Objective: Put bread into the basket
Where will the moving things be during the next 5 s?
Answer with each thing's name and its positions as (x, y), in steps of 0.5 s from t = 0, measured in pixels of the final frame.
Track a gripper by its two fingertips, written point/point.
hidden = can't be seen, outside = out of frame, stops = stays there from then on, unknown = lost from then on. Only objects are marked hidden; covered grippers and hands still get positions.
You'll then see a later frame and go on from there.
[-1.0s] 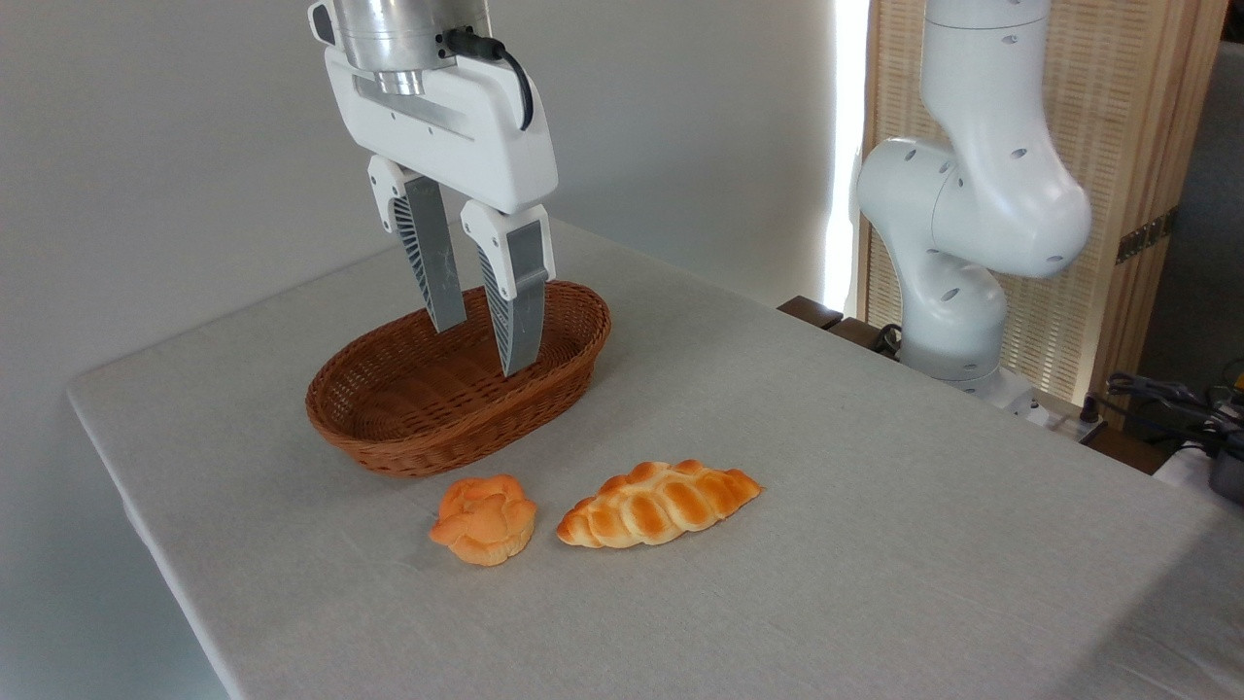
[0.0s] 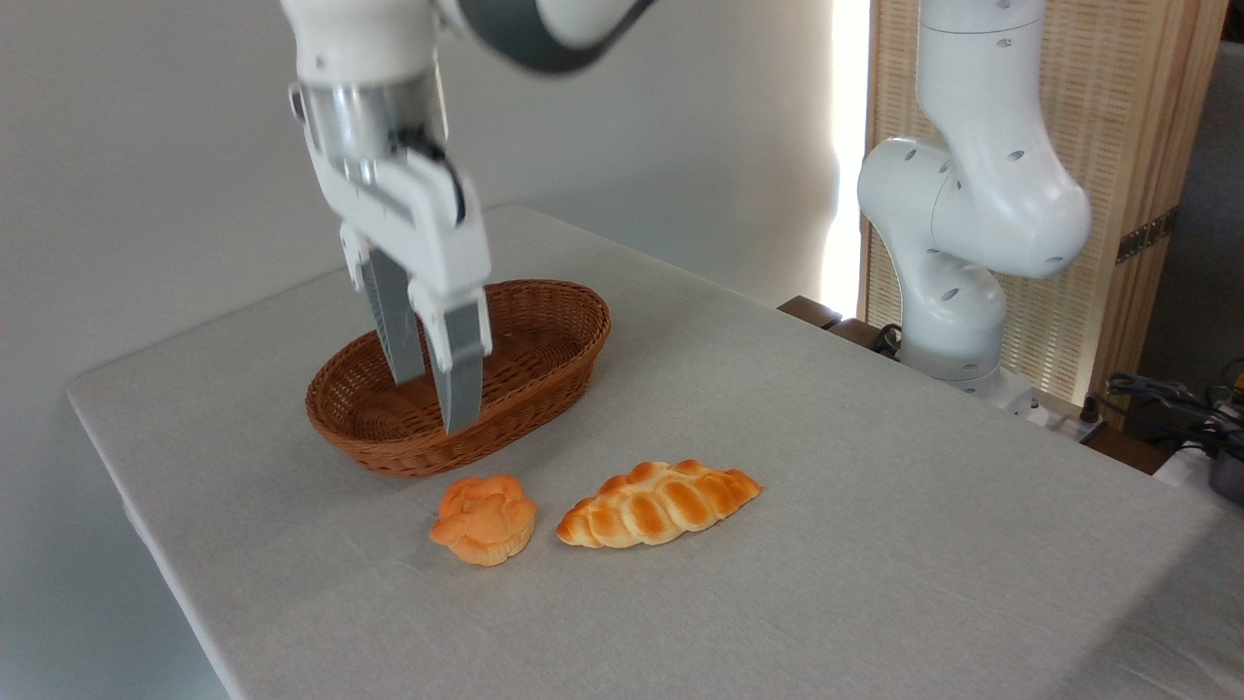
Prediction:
round orange bread roll: (484, 519) (484, 519) (476, 505) (479, 509) (487, 484) (501, 407) (514, 330) (524, 322) (525, 347) stops
robot gripper: (408, 379)/(461, 428) (457, 460)/(503, 502) (468, 493)/(506, 533) (472, 503)/(506, 539) (481, 477)/(511, 509) (497, 402)/(520, 429) (513, 326)/(529, 349) (520, 309)/(533, 332) (512, 314)/(524, 342) (473, 284)/(497, 326) (439, 264)/(483, 315)

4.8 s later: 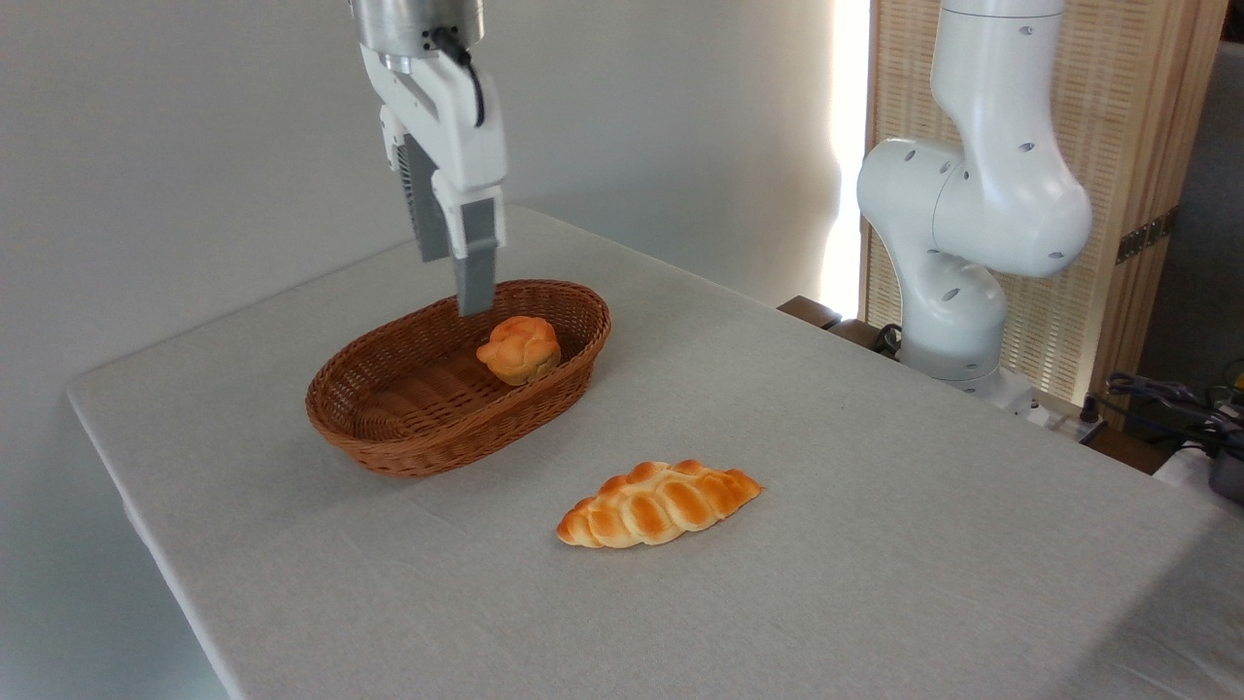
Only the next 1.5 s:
robot gripper: (435, 259)/(476, 311) (444, 272)/(492, 321) (454, 286)/(509, 332) (463, 299)/(525, 342)

